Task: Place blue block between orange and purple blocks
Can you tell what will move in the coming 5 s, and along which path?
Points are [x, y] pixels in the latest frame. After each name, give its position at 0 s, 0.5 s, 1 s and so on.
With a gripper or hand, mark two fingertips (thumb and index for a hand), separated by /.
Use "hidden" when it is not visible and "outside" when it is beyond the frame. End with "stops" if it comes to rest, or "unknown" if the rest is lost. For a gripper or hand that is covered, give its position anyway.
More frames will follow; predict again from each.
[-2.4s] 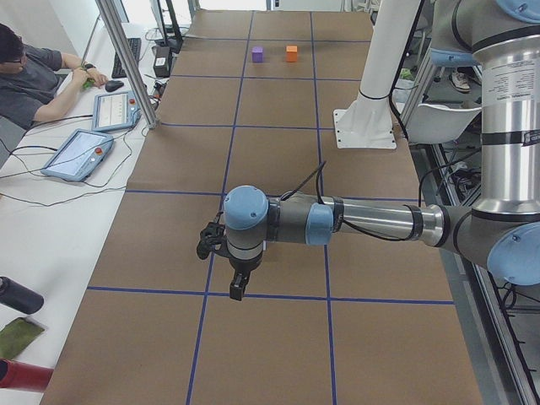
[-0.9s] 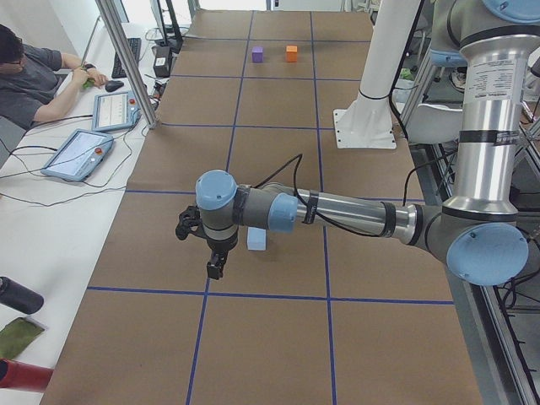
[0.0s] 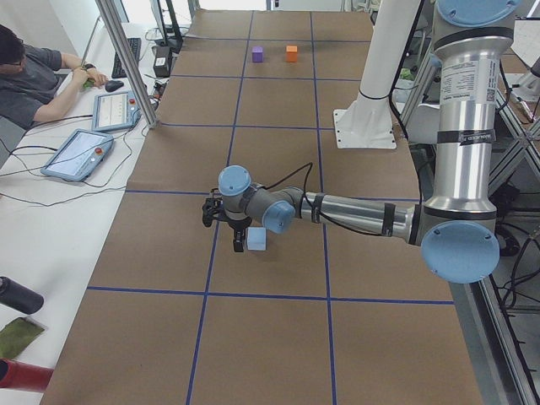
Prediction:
light blue block: [256, 239] [256, 239] [255, 229] [251, 205] [248, 181] [250, 160] [260, 144] [270, 127] [273, 122] stops
left black gripper: [238, 251]/[240, 243] [249, 248]/[250, 239] [252, 239]/[254, 229] [249, 213]/[251, 204] [246, 188]/[248, 180] [249, 166]/[251, 159] [261, 149]/[261, 143] [272, 132]/[272, 126] [265, 140]/[266, 134] [251, 158]/[253, 152] [238, 177]/[241, 171]

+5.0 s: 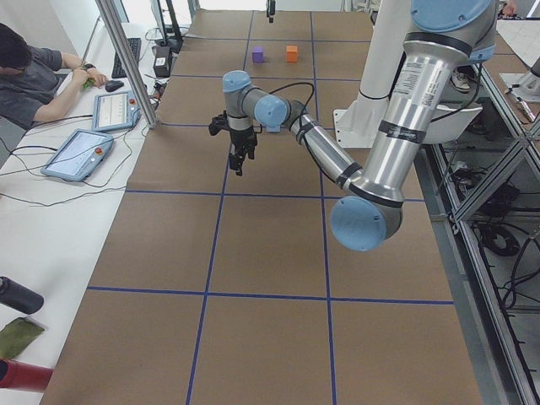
light blue block: [273, 122] [273, 122] [273, 122] [273, 122] [273, 122] [273, 122] [269, 105] [263, 76] [258, 46] [265, 46] [271, 47]
left black gripper: [238, 175]/[241, 169] [229, 241]/[235, 233] [233, 260]/[239, 253] [238, 275]/[245, 269] [241, 286]/[249, 281] [241, 285]/[249, 281] [244, 286]/[251, 282] stops
right black gripper: [271, 23]/[271, 19] [271, 49]/[271, 44] [271, 75]/[271, 71] [272, 102]/[272, 98] [273, 124]/[273, 119] [273, 128]/[273, 121] [268, 110]/[269, 103] [262, 80]/[263, 74] [257, 50]/[258, 45] [264, 49]/[265, 44] [269, 49]/[271, 45]
human hand, bare wrist on the left: [85, 72]/[89, 78] [85, 72]/[89, 78] [85, 72]/[89, 78] [85, 72]/[89, 78] [85, 72]/[89, 78] [85, 72]/[89, 78] [85, 72]/[89, 78] [79, 69]/[84, 74] [69, 66]/[76, 68] [69, 69]/[75, 72] [68, 71]/[75, 74]
human hand, with wristwatch on the right: [96, 84]/[101, 86] [96, 84]/[101, 86] [96, 84]/[101, 86] [96, 84]/[101, 86] [96, 84]/[101, 86] [96, 84]/[101, 86] [96, 84]/[101, 86] [83, 75]/[88, 78] [60, 61]/[64, 63] [39, 55]/[37, 50] [24, 51]/[19, 41]

